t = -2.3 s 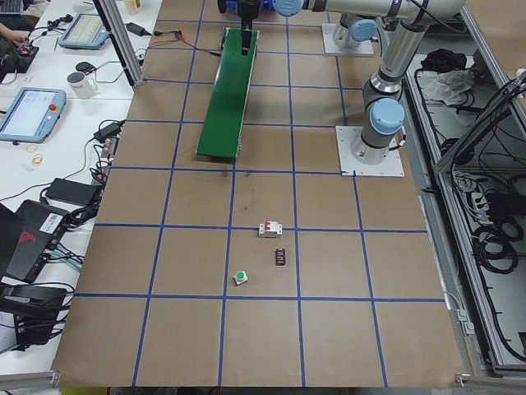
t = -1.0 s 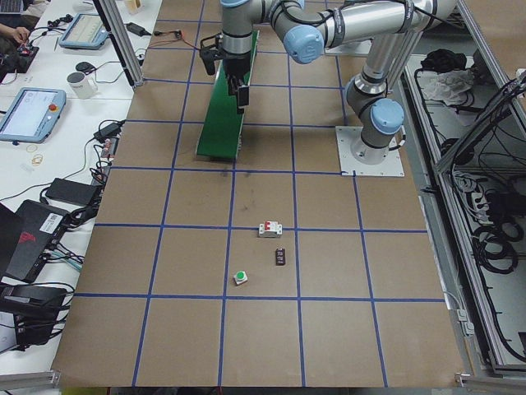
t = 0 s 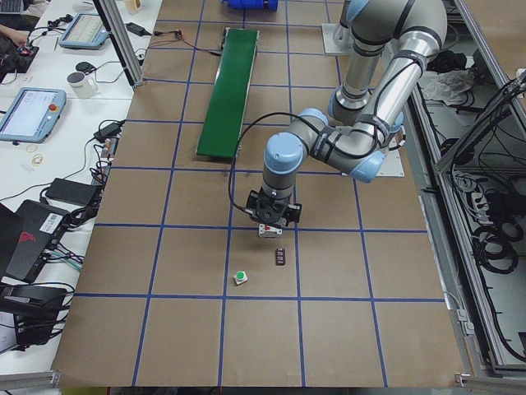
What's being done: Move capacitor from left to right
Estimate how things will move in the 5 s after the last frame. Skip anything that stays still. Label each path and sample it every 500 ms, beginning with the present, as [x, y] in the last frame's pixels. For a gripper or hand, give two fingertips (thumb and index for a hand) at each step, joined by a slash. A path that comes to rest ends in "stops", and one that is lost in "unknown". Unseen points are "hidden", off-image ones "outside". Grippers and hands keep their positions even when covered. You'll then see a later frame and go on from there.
dark brown capacitor: [280, 257] hidden hidden hidden hidden hidden hidden hidden hidden hidden [244, 168]
person's hand: [25, 38]/[27, 42] [25, 38]/[27, 42] [27, 34]/[29, 37] [28, 30]/[31, 33] [29, 27]/[33, 30] [28, 27]/[32, 30] [28, 27]/[32, 30] [28, 28]/[32, 31] [29, 28]/[31, 32] stops
robot's left gripper: [286, 222]/[258, 214] [288, 249]/[262, 243] [287, 260]/[261, 255] [290, 257]/[264, 254] [296, 259]/[272, 258] [287, 255]/[272, 254] [283, 251]/[274, 250] [287, 240]/[278, 239] [284, 229]/[275, 225] [269, 200]/[262, 195] [248, 169]/[245, 161]

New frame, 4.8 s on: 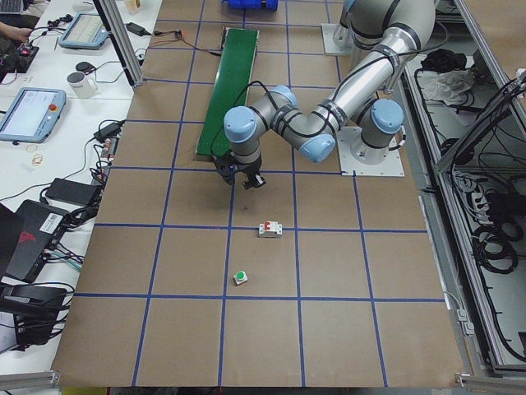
dark brown capacitor: [251, 184] [234, 148] [230, 138] [225, 131] [218, 131] [213, 132] [211, 131] [209, 129] [210, 121] [212, 115] [213, 109]
robot's left gripper: [256, 184]/[252, 177] [241, 151]/[241, 144] [237, 138]/[239, 131] [227, 136]/[229, 129] [221, 138]/[222, 131] [220, 137]/[221, 130] [210, 133]/[212, 126] [209, 129]/[214, 115] [214, 127]/[219, 110] [228, 107]/[232, 90] [232, 92]/[236, 74]
robot's right gripper: [264, 10]/outside [260, 14]/[260, 3] [249, 20]/[249, 9] [244, 25]/[245, 14] [243, 28]/[244, 17] [241, 35]/[241, 24] [241, 39]/[242, 32] [242, 41]/[243, 35] stops

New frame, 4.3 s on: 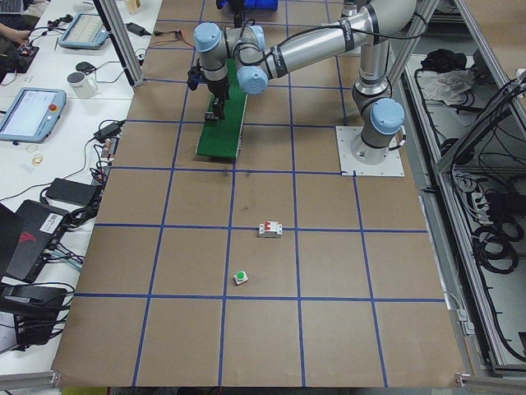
dark brown capacitor: [211, 117] [213, 111] [214, 105] [216, 100] [217, 95] [219, 88] [220, 82] [222, 75] [223, 68] [225, 61] [226, 55]
robot's left gripper: [223, 119]/[227, 101] [232, 95]/[236, 77] [233, 87]/[236, 70] [243, 81]/[244, 63] [246, 76]/[246, 59] stops

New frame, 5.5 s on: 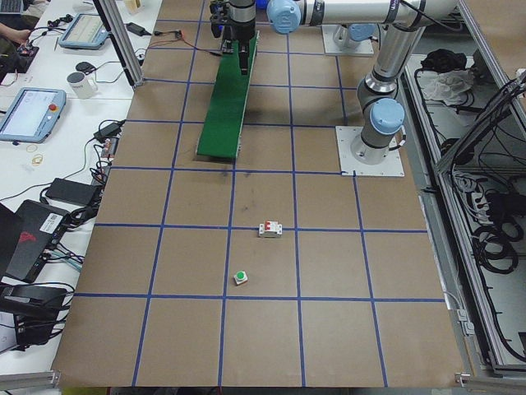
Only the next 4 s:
robot's right gripper: [230, 49]/[234, 42] [231, 49]/[234, 43] [233, 43]/[234, 39] [232, 16]/[233, 11] outside outside outside outside outside

